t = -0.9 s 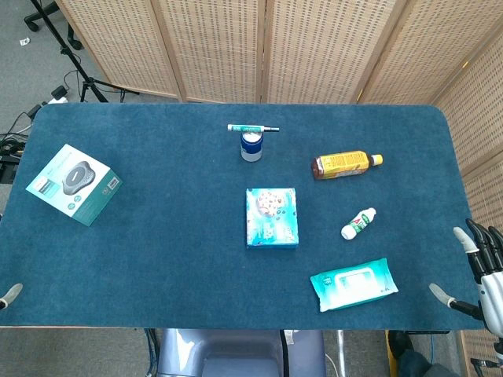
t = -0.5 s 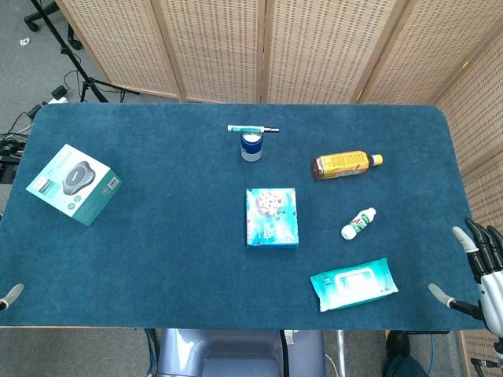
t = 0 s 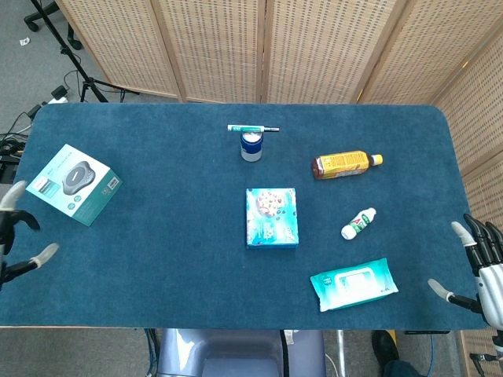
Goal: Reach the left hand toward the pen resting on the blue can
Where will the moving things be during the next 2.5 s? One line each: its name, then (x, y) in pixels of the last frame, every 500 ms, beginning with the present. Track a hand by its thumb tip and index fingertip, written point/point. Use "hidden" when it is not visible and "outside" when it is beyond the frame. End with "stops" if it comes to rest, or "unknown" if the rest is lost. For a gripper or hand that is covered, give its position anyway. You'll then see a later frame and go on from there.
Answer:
left robot hand: (57, 245)/(24, 182) (129, 199)/(125, 132) (194, 157)/(206, 129) (226, 152)/(236, 127) (232, 151)/(240, 128) (236, 150)/(242, 128)
right robot hand: (429, 280)/(453, 223) (434, 269)/(458, 212) (444, 258)/(472, 202) (451, 255)/(483, 200) (456, 254)/(488, 200) (459, 254)/(492, 200)

